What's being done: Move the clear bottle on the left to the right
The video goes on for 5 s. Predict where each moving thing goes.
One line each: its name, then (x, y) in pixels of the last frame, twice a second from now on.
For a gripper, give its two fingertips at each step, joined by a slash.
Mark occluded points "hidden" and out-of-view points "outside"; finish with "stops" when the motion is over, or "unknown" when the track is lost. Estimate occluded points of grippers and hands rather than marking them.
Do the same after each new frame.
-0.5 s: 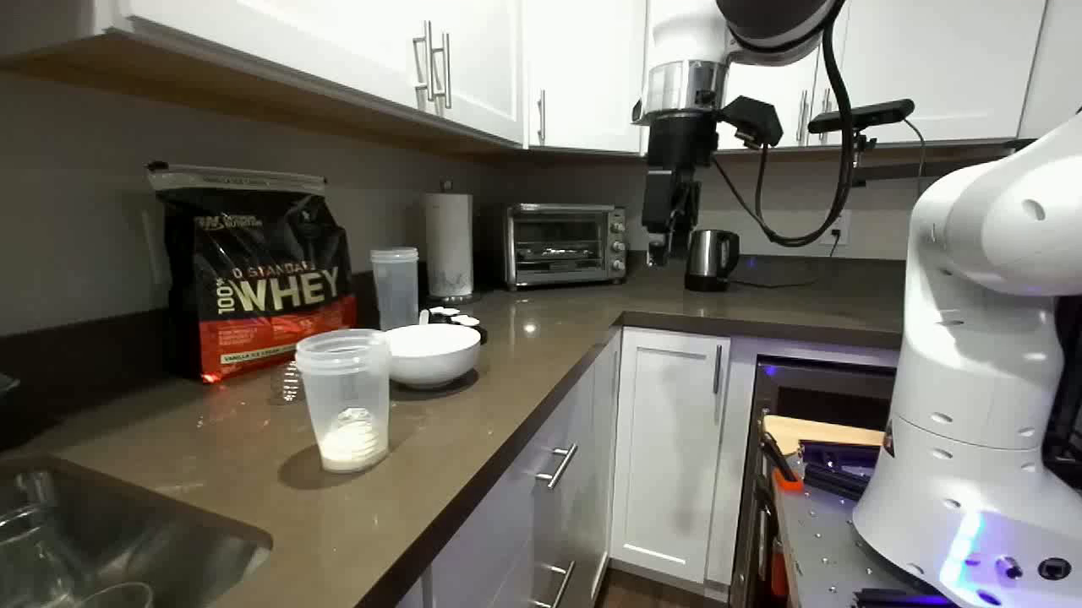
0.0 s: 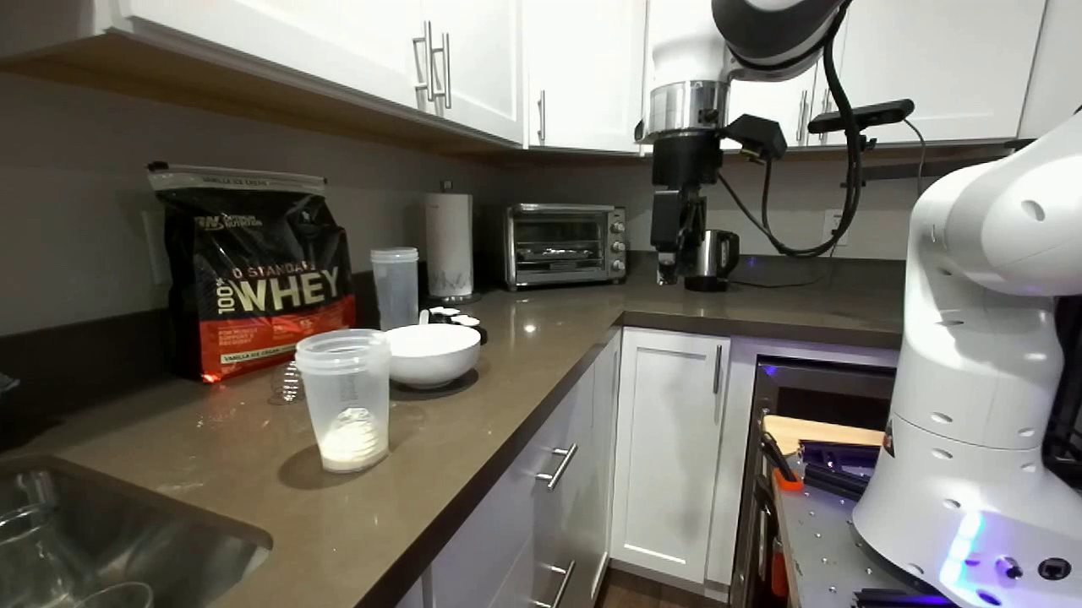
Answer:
gripper: (688, 276)/(668, 285) (676, 262)/(656, 270) (595, 227)/(577, 236) (489, 223)/(468, 234) (410, 246)/(386, 258) (359, 285)/(333, 306) (352, 332)/(334, 365) (343, 345)/(331, 381) (337, 358)/(326, 388) (338, 376)/(333, 393) (337, 386)/(335, 390)

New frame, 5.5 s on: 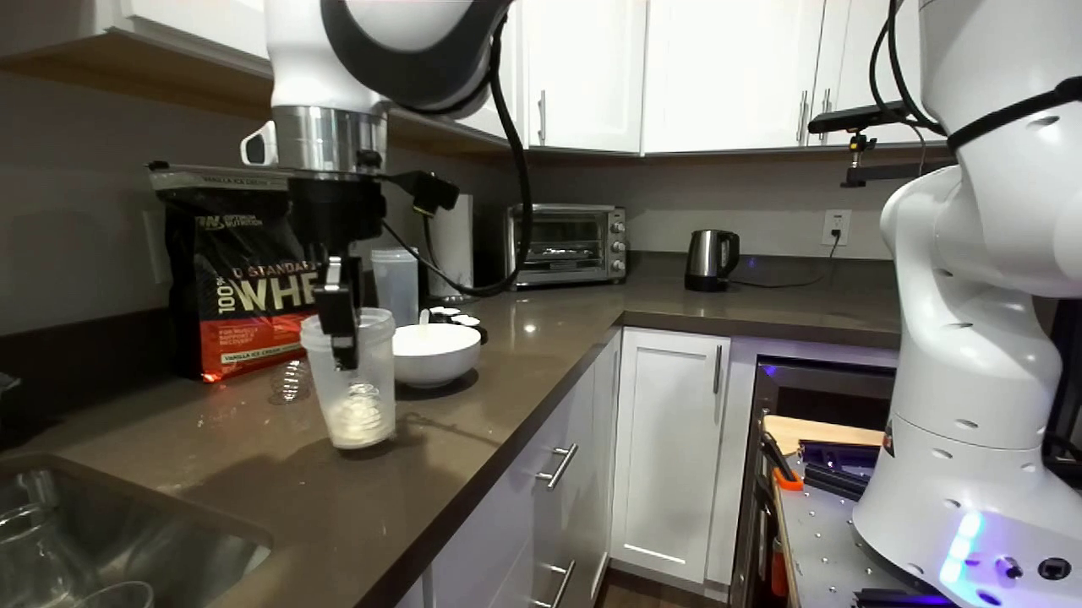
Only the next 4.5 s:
clear shaker bottle with powder: (352, 378) (385, 295) (433, 236) (487, 240) (526, 259) (536, 279) (533, 294) (530, 300) (526, 306) (524, 309)
gripper: (349, 363)/(347, 366) (380, 277)/(379, 279) (426, 222)/(425, 223) (481, 226)/(479, 227) (521, 248)/(519, 249) (527, 267)/(524, 268) (523, 283)/(521, 284) (518, 293)/(516, 294) (513, 298)/(511, 299) (518, 292)/(506, 296)

